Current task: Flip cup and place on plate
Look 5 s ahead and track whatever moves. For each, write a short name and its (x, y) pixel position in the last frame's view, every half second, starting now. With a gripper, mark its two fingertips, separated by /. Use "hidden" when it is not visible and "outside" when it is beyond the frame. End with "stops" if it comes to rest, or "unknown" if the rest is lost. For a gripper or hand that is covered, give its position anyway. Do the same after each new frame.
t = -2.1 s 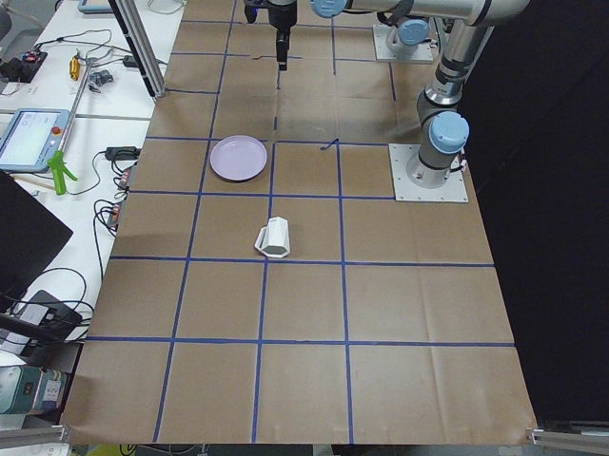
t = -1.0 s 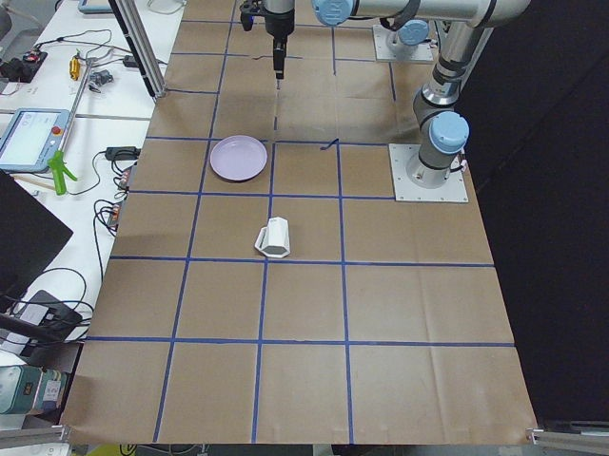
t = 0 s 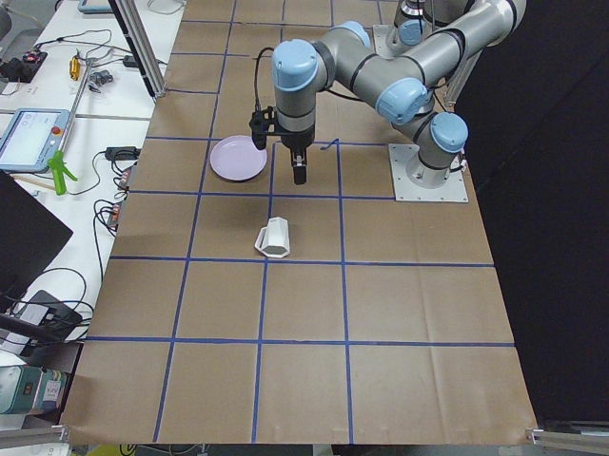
white faceted cup: (274, 237) (274, 237) (274, 237) (274, 237) (274, 237) (274, 237) hidden hidden hidden (253, 190) (248, 178)
black robot gripper: (300, 183)/(300, 175) (292, 224)/(293, 215) (285, 252)/(286, 245) (281, 247)/(281, 250) (276, 241)/(276, 254) (275, 234)/(275, 246) (275, 226)/(275, 236) (274, 217)/(274, 226) (268, 208)/(269, 213) (250, 199)/(254, 191) (243, 180)/(249, 174)

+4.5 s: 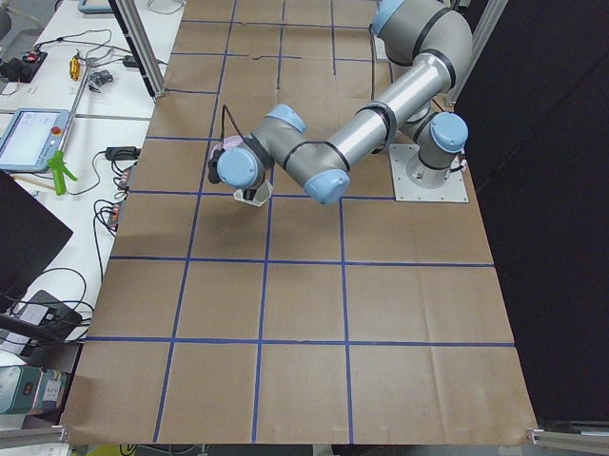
white faceted cup: (253, 190) (248, 177) (242, 164) (237, 151) stops
black robot gripper: (248, 199)/(253, 189) (243, 179)/(249, 173) (237, 159)/(244, 157) (232, 140)/(239, 141) (232, 138)/(240, 140) (233, 139)/(241, 141) (233, 136)/(245, 128) (247, 116)/(256, 103) (264, 91)/(266, 83) (267, 84)/(268, 77) (269, 77)/(270, 71)

